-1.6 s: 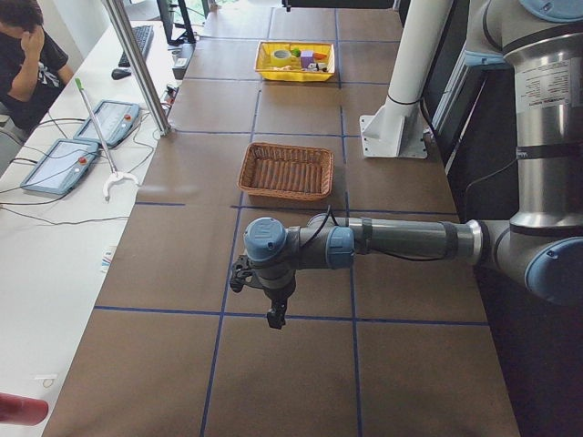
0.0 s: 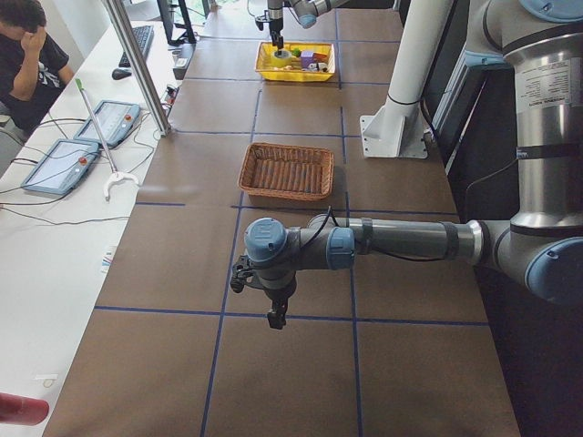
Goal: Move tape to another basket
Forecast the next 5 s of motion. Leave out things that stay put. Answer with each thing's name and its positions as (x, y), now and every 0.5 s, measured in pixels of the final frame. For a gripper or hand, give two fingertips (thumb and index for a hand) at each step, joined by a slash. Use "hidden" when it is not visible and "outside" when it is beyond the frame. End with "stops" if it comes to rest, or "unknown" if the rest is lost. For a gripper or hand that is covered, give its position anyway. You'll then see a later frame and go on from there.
yellow tape roll: (281, 58) (281, 59) (280, 59) (279, 59) (275, 59) (272, 60) (268, 60) (276, 62) (285, 62) (299, 58) (313, 54)
hand on the left: (25, 34)/(37, 26) (21, 35)/(30, 28) (16, 35)/(23, 29) (12, 36)/(16, 31) (16, 36)/(23, 31) (21, 36)/(31, 30) (26, 36)/(38, 30) (29, 41)/(34, 33) (31, 43)/(33, 35) (32, 39)/(37, 33) (33, 36)/(41, 31)
robot's left gripper: (283, 322)/(291, 291) (283, 323)/(291, 291) (283, 323)/(291, 291) (283, 322)/(291, 291) (282, 320)/(290, 289) (254, 293)/(268, 265) (238, 257)/(252, 230) (246, 216)/(258, 192) (261, 175)/(267, 149) (283, 134)/(286, 108) (302, 103)/(304, 76)
robot's right gripper: (279, 56)/(274, 48) (281, 60)/(276, 52) (279, 60)/(276, 57) (277, 59)/(276, 57) (274, 55)/(274, 54) (272, 54)/(271, 52) (268, 60)/(268, 59) (275, 64)/(275, 63) (283, 67)/(283, 67) (294, 66)/(293, 68) (309, 64)/(309, 67)

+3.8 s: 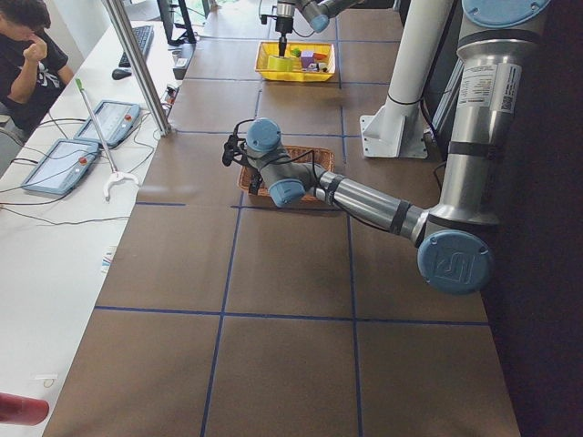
yellow tape roll: (281, 64) (295, 60) (309, 56) (323, 52) (330, 47) (336, 45) (338, 47) stops
hand on the left: (30, 44)/(32, 36) (32, 40)/(36, 34) (33, 37)/(40, 32) (34, 34)/(44, 30) (34, 33)/(43, 29) (34, 32)/(42, 27) (34, 30)/(40, 24) (31, 29)/(39, 22) (25, 28)/(34, 23) (21, 28)/(33, 25) (24, 30)/(35, 28)
hand on the right: outside outside outside outside outside outside (39, 66)/(40, 78) (23, 56)/(18, 64) (16, 51)/(9, 57) stops
robot's left gripper: (256, 188)/(263, 163) (275, 145)/(278, 120) (298, 113)/(300, 87) (307, 83)/(306, 55) (315, 63)/(311, 37) (330, 57)/(325, 32) (334, 56)/(329, 31) (338, 53)/(333, 30) (343, 52)/(337, 29) stops
robot's right gripper: (280, 66)/(280, 66) (290, 67)/(289, 68) (304, 64)/(303, 66) (318, 64)/(317, 66) (326, 58)/(325, 62) (332, 58)/(331, 62) (335, 59)/(334, 64) stops

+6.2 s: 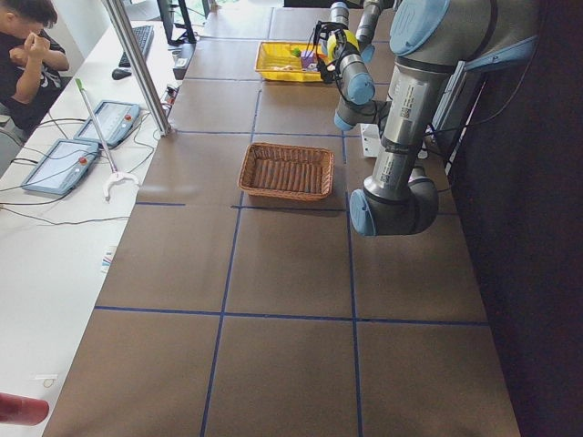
yellow tape roll: (343, 46) (343, 43) (344, 41) (340, 43) (329, 59) (314, 84) (303, 110) (300, 133) (298, 155) (296, 169) (295, 173)
hand on the left: (29, 36)/(36, 36) (35, 46)/(42, 45) (40, 56)/(48, 55) (39, 55)/(47, 52) stops
robot's left gripper: (338, 37)/(337, 32) (339, 35)/(337, 31) (340, 31)/(338, 27) (336, 33)/(335, 28) (327, 48)/(326, 42) (318, 76)/(318, 70) (301, 100)/(301, 95) (295, 128)/(295, 123) (295, 153)/(295, 149) (296, 167)/(297, 164) (293, 169)/(299, 155)
robot's right gripper: (338, 59)/(337, 66) (340, 49)/(335, 70) (339, 49)/(334, 69) (341, 43)/(336, 64) (326, 50)/(322, 65) (298, 51)/(298, 58) (288, 58)/(288, 57) (285, 53)/(284, 47) (282, 33)/(277, 25) (286, 20)/(279, 12) (287, 16)/(280, 9)

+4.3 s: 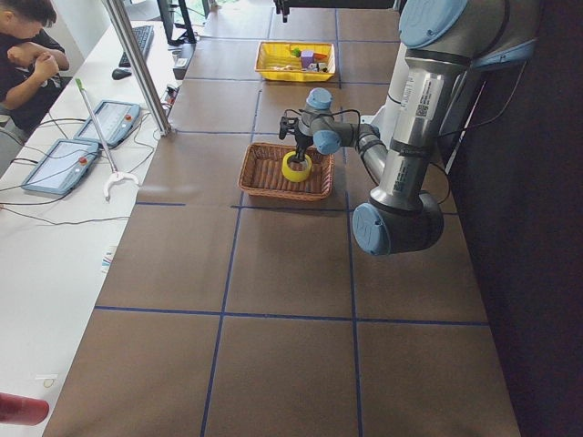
hand on the left: (40, 56)/(47, 55) (38, 56)/(45, 53) (35, 55)/(43, 52) (28, 44)/(36, 40) (20, 35)/(29, 29) (27, 38)/(35, 32) (35, 41)/(41, 36) stops
hand on the right: (19, 50)/(9, 56) (24, 49)/(15, 55) (28, 48)/(21, 54) outside outside outside outside outside outside outside outside
robot's left gripper: (296, 162)/(296, 158) (296, 170)/(298, 163) (285, 169)/(293, 153) (266, 203)/(278, 185) (264, 260)/(276, 235) (288, 302)/(297, 271) (300, 321)/(306, 288) stops
robot's right gripper: (284, 24)/(278, 16) (286, 18)/(279, 11) (290, 11)/(282, 4) (301, 3)/outside (304, 7)/(300, 0) stops

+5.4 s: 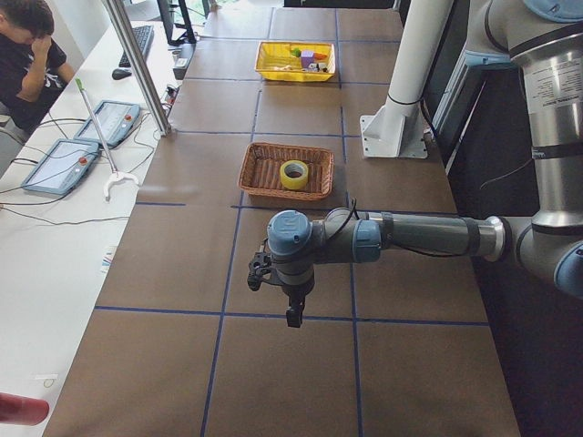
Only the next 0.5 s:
hand on the left: (37, 40)/(44, 36) (23, 37)/(33, 30)

